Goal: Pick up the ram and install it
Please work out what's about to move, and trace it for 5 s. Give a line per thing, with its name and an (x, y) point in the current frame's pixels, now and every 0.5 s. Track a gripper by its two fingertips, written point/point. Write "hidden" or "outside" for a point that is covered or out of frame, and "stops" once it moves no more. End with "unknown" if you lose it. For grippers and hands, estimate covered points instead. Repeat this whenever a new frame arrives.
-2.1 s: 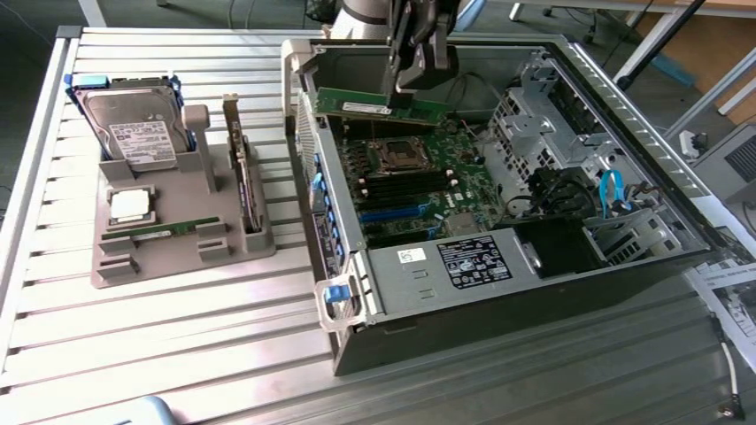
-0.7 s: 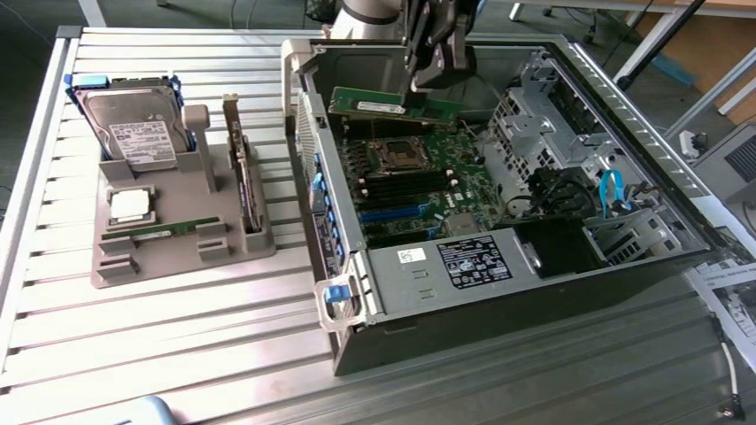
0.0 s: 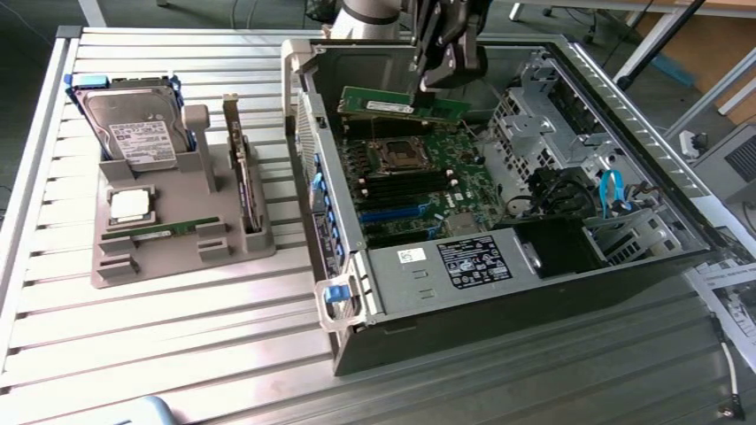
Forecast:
green RAM stick: (404, 105) (410, 105) (416, 105) (421, 105) (427, 104) (431, 104) (437, 104) (444, 104) (452, 103) (458, 103) (464, 103)
black robot gripper: (423, 106)/(423, 100) (429, 106)/(429, 100) (435, 106)/(435, 100) (440, 106)/(440, 100) (445, 105)/(445, 99) (450, 105)/(450, 99) (456, 105)/(456, 99) (463, 105)/(463, 99) (471, 104)/(471, 98) (477, 104)/(477, 98) (483, 104)/(483, 98)

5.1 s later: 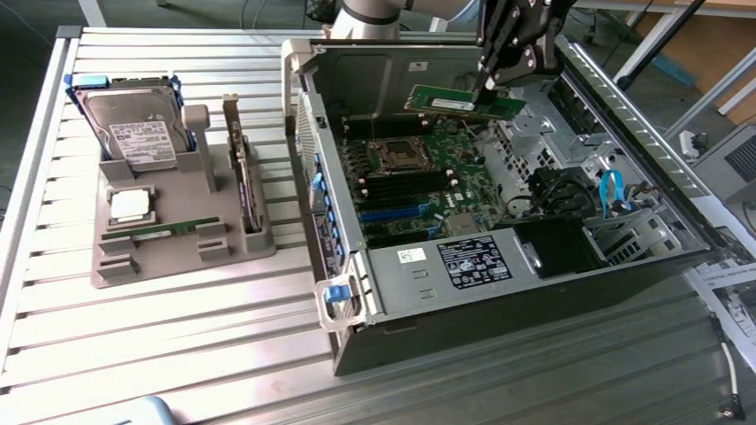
green RAM stick: (465, 103) (478, 102) (489, 99) (495, 92) (495, 86) (495, 79) (494, 73) (494, 66) stops
black robot gripper: (484, 104)/(484, 98) (497, 102)/(497, 96) (508, 99)/(508, 93) (514, 93)/(514, 87) (514, 88)/(514, 82) (512, 80)/(512, 74) (510, 73)/(510, 67) (509, 66)/(509, 60) stops

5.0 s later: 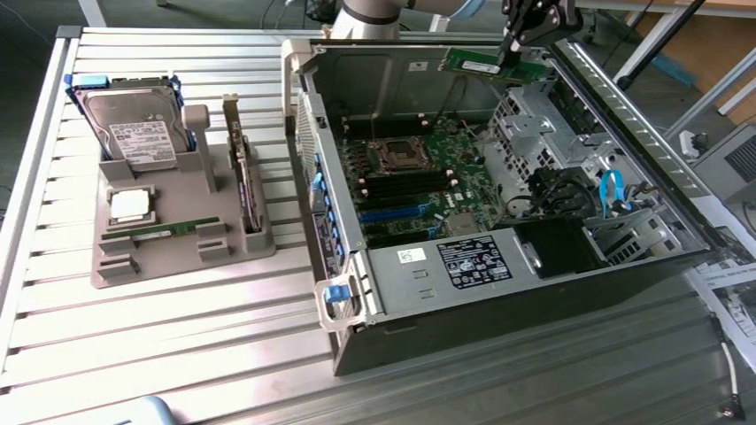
green RAM stick: (494, 66) (492, 66) (490, 67) (489, 68) (487, 69) (486, 70) (485, 71) stops
black robot gripper: (508, 66)/(508, 60) (507, 68)/(507, 62) (504, 68)/(504, 63) (503, 69)/(503, 63) (502, 70)/(502, 64) (501, 71)/(501, 65) (500, 72)/(500, 66) stops

